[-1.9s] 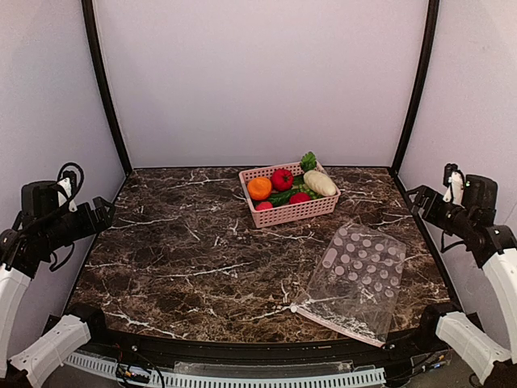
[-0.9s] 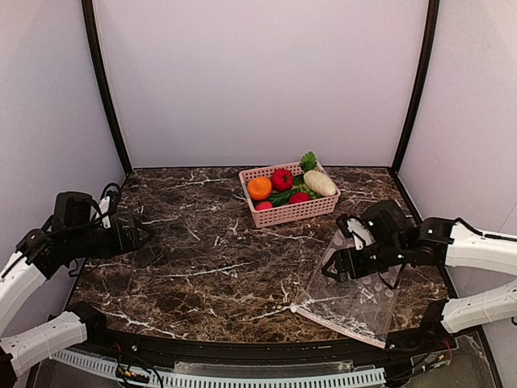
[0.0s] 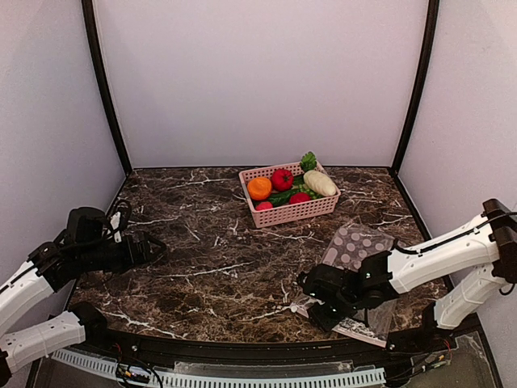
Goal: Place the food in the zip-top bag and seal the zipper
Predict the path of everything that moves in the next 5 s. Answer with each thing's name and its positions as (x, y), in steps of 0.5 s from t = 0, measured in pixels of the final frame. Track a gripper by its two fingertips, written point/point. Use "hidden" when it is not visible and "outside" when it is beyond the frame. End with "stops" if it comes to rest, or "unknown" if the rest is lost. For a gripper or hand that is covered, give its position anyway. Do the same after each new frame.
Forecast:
clear zip-top bag: (355, 282) (352, 283) (351, 284) (351, 284) (352, 284) (344, 284) (321, 285) (304, 282) (302, 281) (302, 281) (294, 266)
left gripper: (167, 246)/(162, 252) (170, 247)/(165, 253) (184, 253)/(180, 258) (194, 256)/(191, 260) (196, 253)/(193, 258) (207, 260)/(204, 265) (234, 269)/(233, 273) (251, 272)/(248, 276) (253, 275)/(251, 279) (253, 275)/(251, 279) (248, 264)/(246, 268)
right gripper: (308, 310)/(316, 323) (307, 308)/(313, 320) (303, 306)/(308, 314) (299, 304)/(303, 311) (296, 303)/(300, 311) (291, 300)/(294, 306) (277, 295)/(279, 298) (262, 294)/(264, 297) (261, 292)/(263, 295) (262, 292)/(263, 295) (264, 274)/(265, 279)

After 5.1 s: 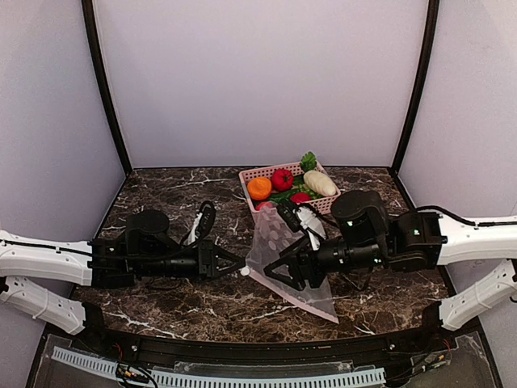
clear zip-top bag: (292, 262) (292, 260) (291, 259) (294, 253) (293, 258) (291, 258) (274, 265) (262, 277) (259, 279) stops
left gripper: (246, 261)/(245, 264) (245, 258)/(244, 261) (244, 255)/(243, 259) (243, 254)/(242, 257) (237, 246)/(236, 250) (226, 234)/(224, 238) (225, 227)/(224, 236) (238, 226)/(240, 244) (242, 227)/(243, 240) (246, 231)/(245, 235) (248, 233)/(247, 237)
right gripper: (264, 268)/(266, 274) (248, 274)/(251, 280) (249, 272)/(253, 279) (251, 271)/(255, 277) (256, 266)/(259, 270) (256, 246)/(258, 250) (252, 241)/(253, 245) (255, 240)/(256, 244) (256, 241)/(257, 245) (257, 239)/(258, 244) (251, 220)/(253, 225)

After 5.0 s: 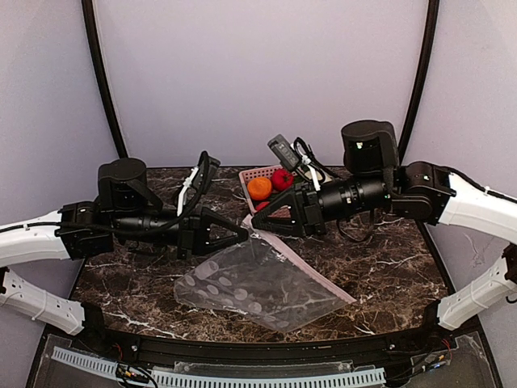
clear zip-top bag: (258, 280) (257, 281) (256, 280) (253, 279) (249, 273) (245, 269) (239, 266) (233, 261) (224, 255) (216, 250) (211, 245)
left gripper: (248, 233)/(247, 237) (249, 234)/(248, 238) (244, 230)/(243, 234) (239, 226)/(238, 230) (229, 217)/(228, 220) (221, 211)/(220, 214) (214, 208)/(213, 211) (207, 201)/(206, 204) (197, 194)/(196, 197) (189, 189)/(188, 192) (182, 185)/(182, 188)
right gripper: (251, 220)/(253, 225) (250, 220)/(252, 224) (249, 219)/(251, 223) (250, 220)/(251, 224) (251, 223)/(253, 227) (254, 225)/(255, 229) (256, 228)/(258, 232) (259, 228)/(261, 232) stops

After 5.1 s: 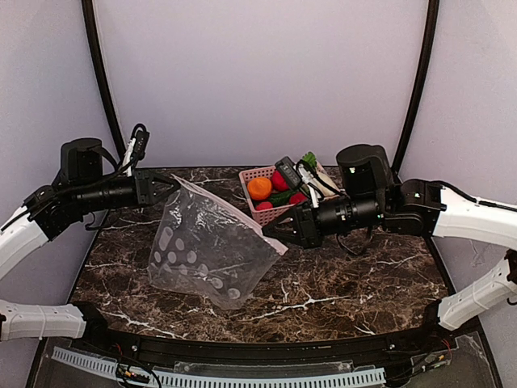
clear zip-top bag: (210, 244) (212, 248) (213, 252) (215, 255) (217, 257) (219, 259) (215, 259) (217, 259) (239, 262) (258, 255) (263, 248)
left gripper: (181, 183)/(180, 187) (190, 188)/(189, 191) (198, 192)/(198, 195) (205, 196)/(204, 199) (210, 200)/(209, 203) (216, 204)/(215, 207) (216, 204)/(215, 207) (221, 202)/(220, 205) (238, 189)/(236, 194) (251, 204)/(250, 209) (294, 229)/(294, 235)
right gripper: (262, 230)/(263, 234) (264, 233)/(266, 238) (266, 236)/(269, 242) (264, 233)/(266, 240) (257, 228)/(260, 233) (251, 222)/(253, 227) (248, 223)/(250, 227) (255, 223)/(257, 227) (288, 231)/(290, 235) (312, 226)/(313, 230) (309, 219)/(310, 223)

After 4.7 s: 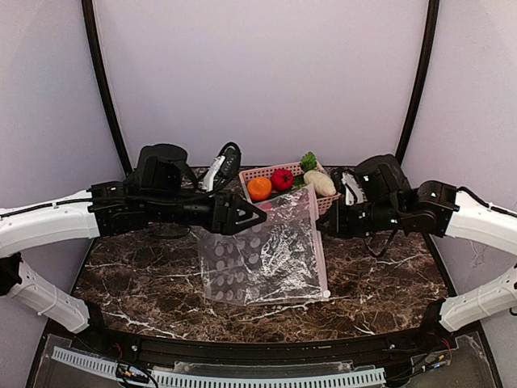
clear zip-top bag: (264, 251) (261, 247) (252, 252) (250, 254) (250, 251) (252, 248) (250, 250) (249, 239) (248, 238) (244, 236) (241, 233)
left gripper: (267, 213)/(266, 220) (309, 235)/(308, 241) (308, 230)/(307, 235) (297, 237)/(297, 240) (284, 235)/(283, 238) (273, 231)/(272, 234) (260, 229)/(259, 232) (264, 229)/(263, 232) (264, 231)/(263, 235) (262, 227)/(262, 230) (243, 221)/(242, 224)
right gripper: (316, 223)/(317, 227) (304, 219)/(305, 223) (294, 224)/(295, 228) (293, 226)/(293, 230) (298, 229)/(298, 232) (307, 235)/(308, 238) (310, 239)/(311, 243) (287, 229)/(289, 234) (275, 230)/(277, 236) (267, 233)/(273, 243) (280, 239)/(285, 252)

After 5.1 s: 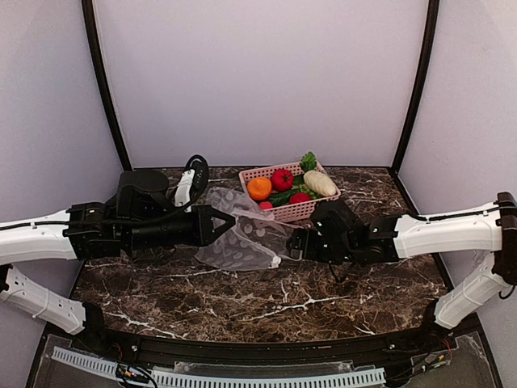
clear zip-top bag: (240, 232) (243, 237) (240, 235) (219, 218) (207, 213) (206, 213) (204, 213) (205, 213) (206, 213) (212, 217) (212, 216)
white radish with green leaves: (317, 179) (317, 179) (317, 179) (317, 179) (317, 179) (317, 178) (317, 178) (319, 169) (324, 154) (298, 178) (277, 208)
left gripper: (236, 219)/(235, 222) (246, 228)/(245, 231) (245, 226)/(244, 229) (213, 207)/(212, 211) (200, 201)/(199, 204) (200, 202)/(199, 206) (199, 204)/(198, 207) (199, 204)/(198, 207) (200, 205)/(199, 208) (209, 208)/(208, 212) (214, 207)/(214, 211)
right gripper: (286, 242)/(290, 255) (278, 237)/(282, 247) (279, 228)/(283, 235) (299, 205)/(304, 214) (311, 187)/(318, 194) (312, 186)/(323, 183) (311, 186)/(324, 179) (316, 180)/(328, 174) (324, 170)/(334, 164) (307, 200)/(319, 196) (294, 233)/(310, 226)

